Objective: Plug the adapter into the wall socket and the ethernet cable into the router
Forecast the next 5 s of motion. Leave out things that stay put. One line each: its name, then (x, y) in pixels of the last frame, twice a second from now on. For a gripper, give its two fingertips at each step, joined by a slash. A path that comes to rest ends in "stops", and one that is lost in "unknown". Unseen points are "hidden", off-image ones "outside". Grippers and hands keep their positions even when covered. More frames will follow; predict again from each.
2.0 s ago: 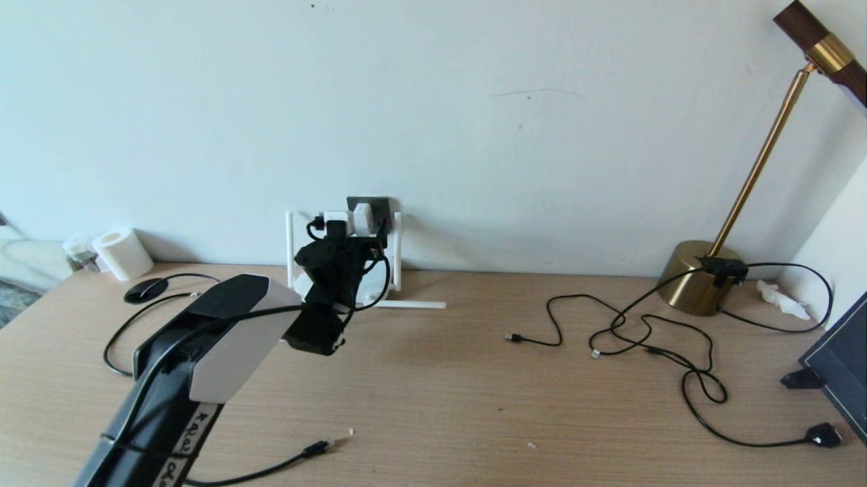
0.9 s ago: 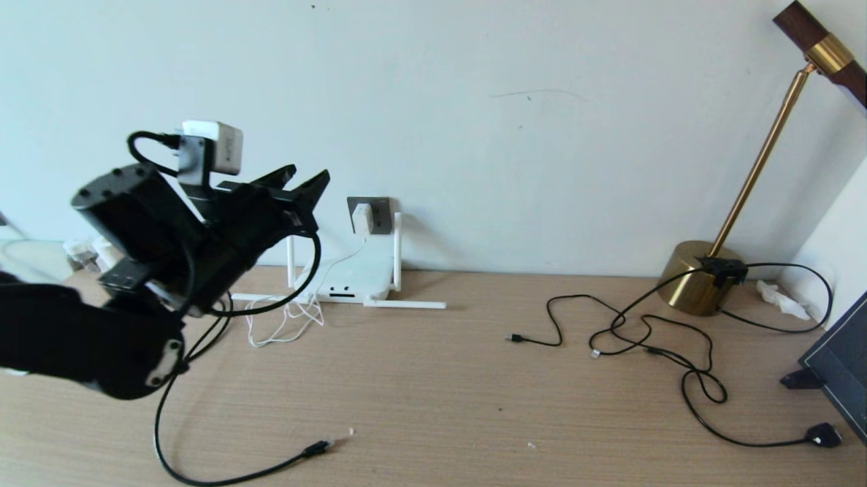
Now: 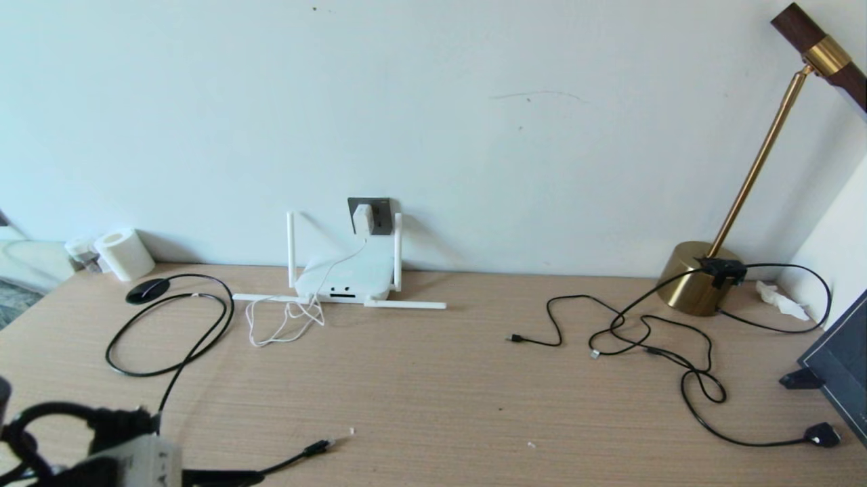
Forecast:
black ethernet cable: (187, 371) (187, 371) (187, 371) (187, 371) (187, 371) (189, 371) (197, 361) (226, 324) (256, 291) (280, 272) (307, 268)
left gripper: outside outside (251, 486)/(244, 486) (272, 461)/(269, 486) (294, 435)/(293, 486) (300, 446)/(300, 472) (315, 421)/(314, 429) (373, 317)/(373, 324) (444, 247)/(445, 254) (507, 231)/(509, 239) (564, 239)/(567, 248)

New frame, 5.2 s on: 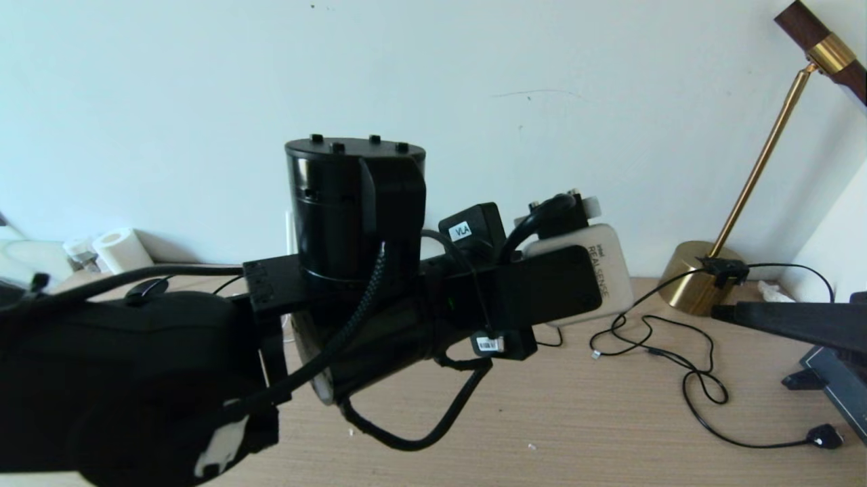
black ethernet cable: (318, 271) (337, 277) (345, 280) (345, 282) (348, 284) (349, 285) (348, 287) (346, 295) (357, 307) (364, 318) (363, 314)
left gripper: (585, 250)/(588, 260) (631, 269)/(634, 279) (684, 285)/(687, 295) (692, 298)/(695, 307) (698, 305)/(701, 315) (703, 307)/(705, 316) (704, 302)/(707, 330) (651, 272)/(677, 358) (575, 242)/(598, 361) (608, 238)/(603, 375) (627, 243)/(622, 388)
right gripper: (713, 310)/(734, 315) (682, 297)/(706, 304) (680, 296)/(704, 303) (681, 296)/(704, 304) (681, 301)/(704, 308) (676, 308)/(692, 313) (665, 315)/(669, 320) (661, 323)/(664, 328) (661, 293)/(663, 303) (645, 295)/(646, 307) (634, 269)/(634, 285)

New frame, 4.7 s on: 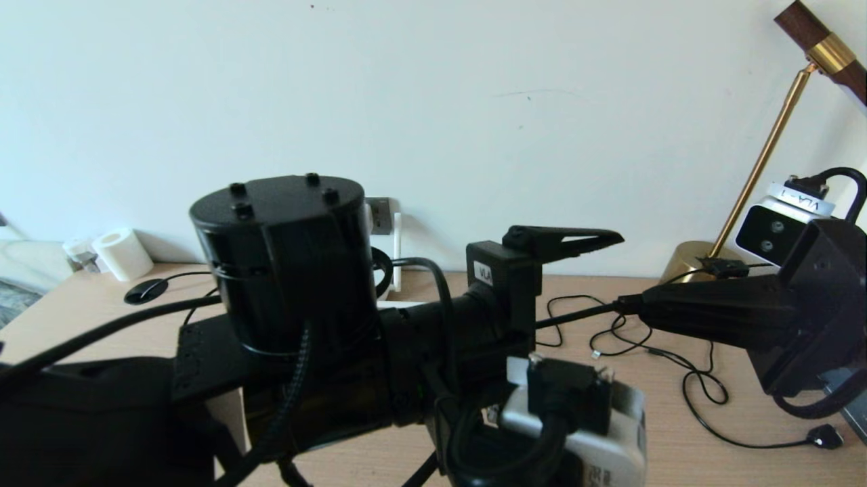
left gripper: (625, 238)/(610, 381) (626, 226)/(629, 372) (615, 183)/(635, 327) (592, 174)/(613, 306) (596, 177)/(618, 313) (603, 185)/(623, 324) (610, 221)/(622, 305) (616, 260)/(619, 279) (616, 261)/(620, 279) (616, 263)/(621, 280) (617, 258)/(623, 289)
right gripper: (639, 298)/(639, 311) (631, 267)/(631, 284) (627, 262)/(626, 280) stops

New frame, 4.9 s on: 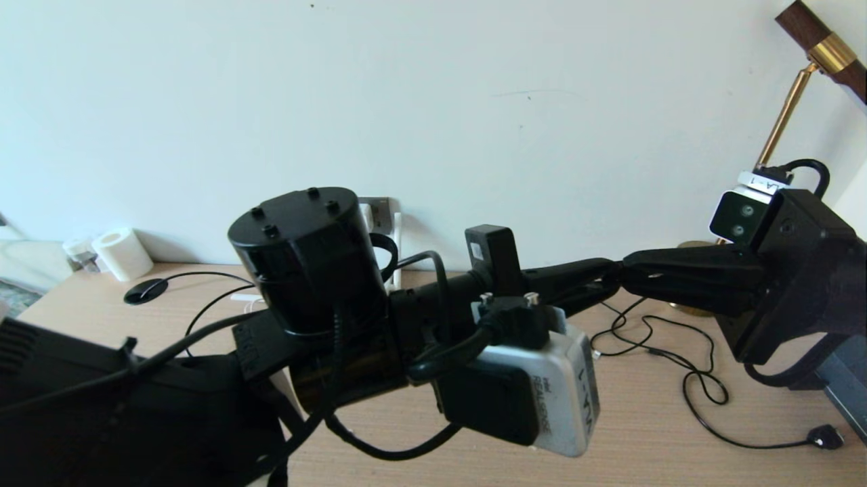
black ethernet cable: (363, 307) (363, 307) (363, 307) (363, 307) (363, 307) (364, 307) (360, 309) (319, 313) (285, 324) (259, 335) (237, 341)
left gripper: (618, 264)/(622, 281) (616, 244)/(625, 311) (618, 223)/(630, 329) (618, 229)/(628, 316) (621, 260)/(624, 279) (621, 262)/(625, 281) (607, 261)/(612, 279) (528, 253)/(536, 264) (448, 261)/(457, 266) (379, 281)/(388, 284) (332, 313)/(340, 317)
right gripper: (622, 261)/(622, 280) (624, 259)/(623, 278) (625, 258)/(624, 277) (626, 258)/(625, 277) (626, 258)/(625, 278) (634, 249)/(625, 283) (665, 227)/(637, 293) (783, 286)/(740, 302) outside outside outside

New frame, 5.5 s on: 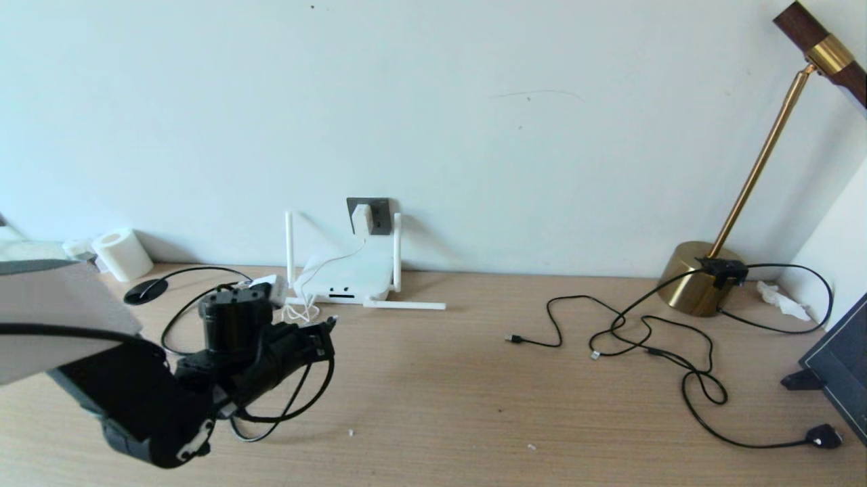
black ethernet cable: (236, 344) (240, 339) (243, 333) (245, 332) (247, 330) (247, 329) stops
left gripper: (322, 323)/(331, 326) (320, 332)/(328, 334) (326, 326)/(334, 327) (328, 323)/(336, 324) (329, 321)/(337, 322) (327, 318)/(335, 319) (331, 315)/(339, 316) stops

